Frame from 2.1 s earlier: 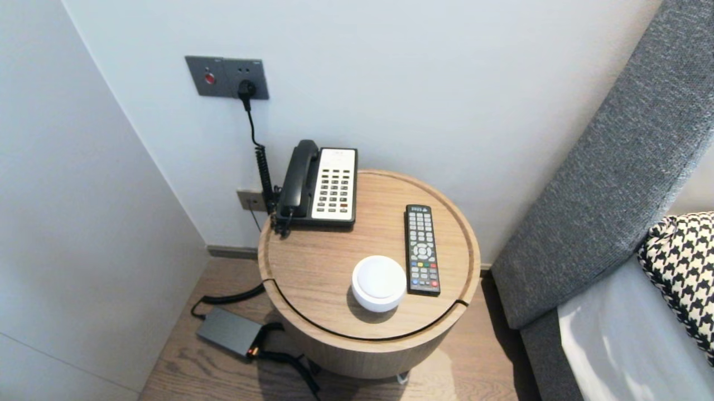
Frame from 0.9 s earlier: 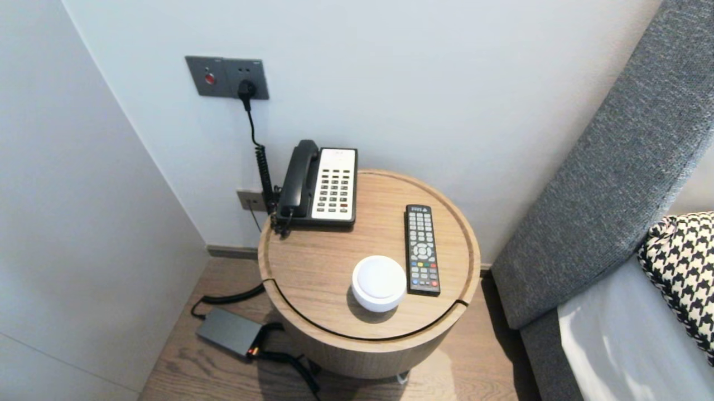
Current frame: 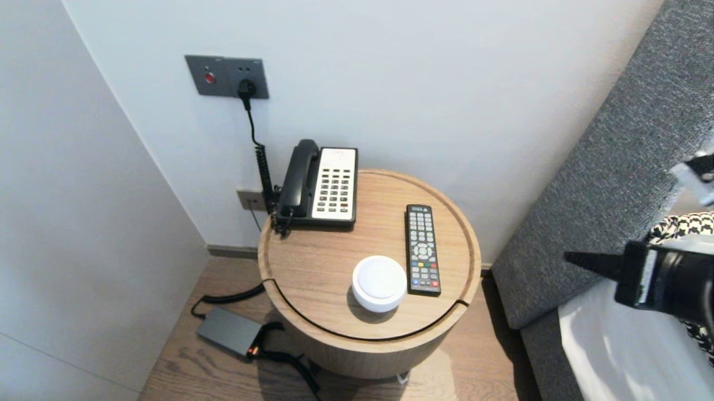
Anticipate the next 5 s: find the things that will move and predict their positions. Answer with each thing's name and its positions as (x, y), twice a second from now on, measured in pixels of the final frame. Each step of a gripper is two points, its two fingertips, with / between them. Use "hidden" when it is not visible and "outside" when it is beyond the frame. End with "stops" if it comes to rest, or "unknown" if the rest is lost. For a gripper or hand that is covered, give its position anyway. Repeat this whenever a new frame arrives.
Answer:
wooden drawer: (364, 305) (364, 305) (364, 305) (364, 305) (364, 305) (364, 305) (363, 315) (360, 343) (357, 364) (355, 383) (354, 390)
robot's right gripper: (562, 250)/(564, 251) (482, 290)/(484, 290) (457, 311)/(459, 311) (446, 312)/(448, 311) (440, 313)/(442, 313) (436, 313)/(438, 313) (443, 327)/(444, 326) (444, 340)/(446, 340) (444, 370)/(446, 369) outside/(452, 400) outside

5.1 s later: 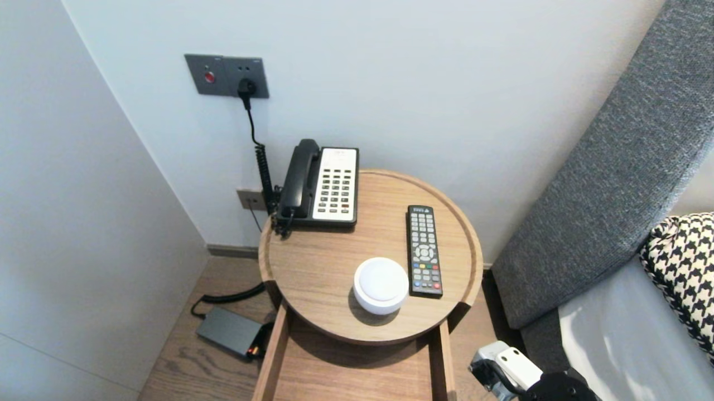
robot's right gripper: outside outside (458, 329)/(460, 328) (453, 241)/(455, 242) (432, 233)/(434, 233) (417, 237)/(431, 237) (407, 232)/(450, 233) (402, 224)/(453, 231) (397, 227)/(451, 235) stops

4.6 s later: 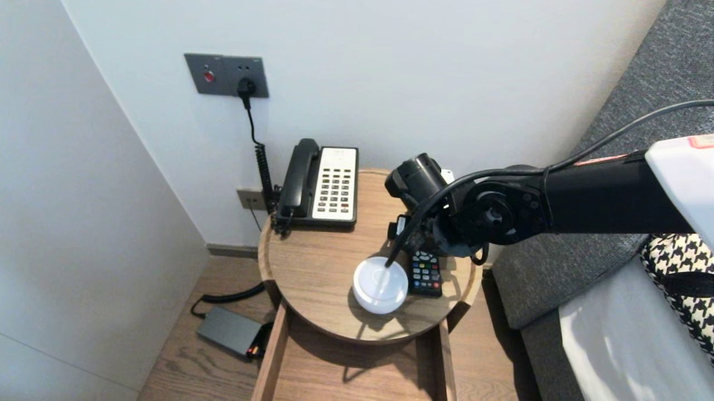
black remote control: (423, 251) (423, 251) (423, 251) (423, 251) (425, 252) (431, 248) (441, 231) (447, 214) (429, 244) (383, 333) hidden
robot's right gripper: (394, 233)/(448, 241) (397, 231)/(451, 238) (397, 233)/(453, 240) (397, 235)/(451, 241) (413, 243)/(440, 246) (418, 235)/(445, 239) (427, 216)/(456, 222) (431, 181)/(463, 190) (390, 200)/(426, 206) (323, 306)/(367, 291) outside/(372, 370)

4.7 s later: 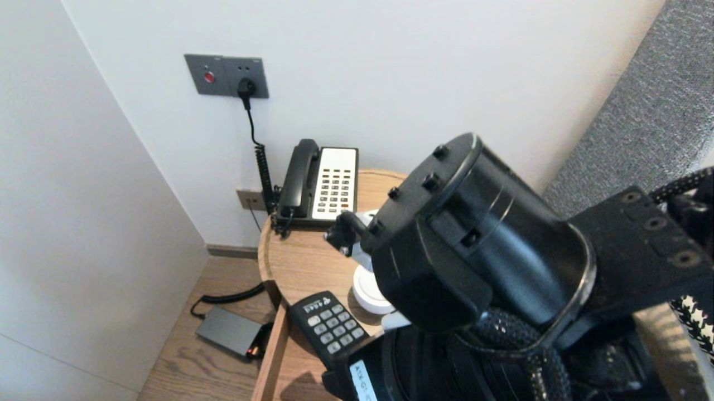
robot's right gripper: (328, 372)/(370, 343) outside/(358, 382) outside/(339, 400) outside/(327, 397) outside/(334, 386) (313, 400)/(345, 376) outside/(346, 381) outside/(348, 380) (326, 394)/(356, 375) (345, 379)/(375, 366) (355, 371)/(384, 361)

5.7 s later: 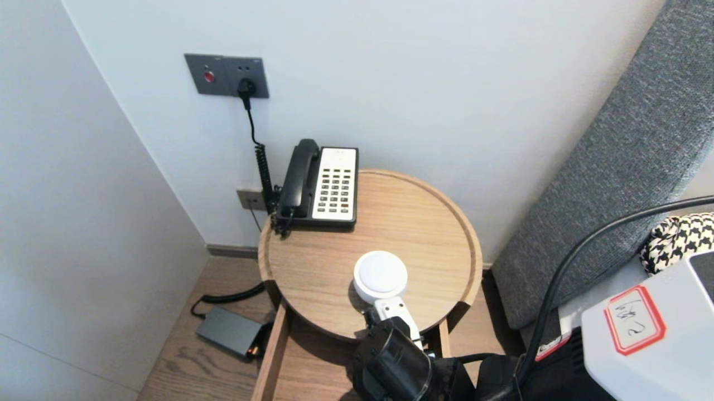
robot's right gripper: (367, 363)/(395, 354) (375, 357)/(403, 350) (376, 350)/(404, 344) (376, 341)/(404, 336) (385, 349)/(412, 344) (385, 351)/(413, 345) (375, 367)/(404, 358) (372, 375)/(401, 364) (371, 380)/(399, 368) (371, 382)/(398, 370) (363, 385)/(405, 367)

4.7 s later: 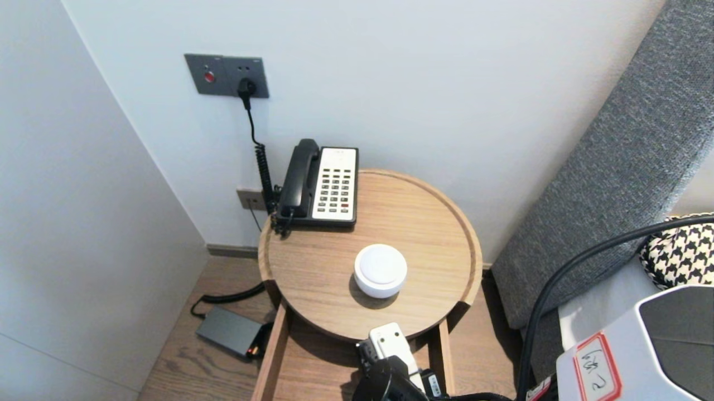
robot's right gripper: (370, 382)/(399, 370) (361, 385)/(407, 365) (362, 377)/(419, 351) (378, 375)/(442, 344) (427, 338)/(460, 325) (430, 270)/(433, 269) (381, 252)/(413, 248) (365, 262)/(419, 250) (355, 255)/(416, 243) (352, 257)/(414, 244) (351, 267)/(412, 253)

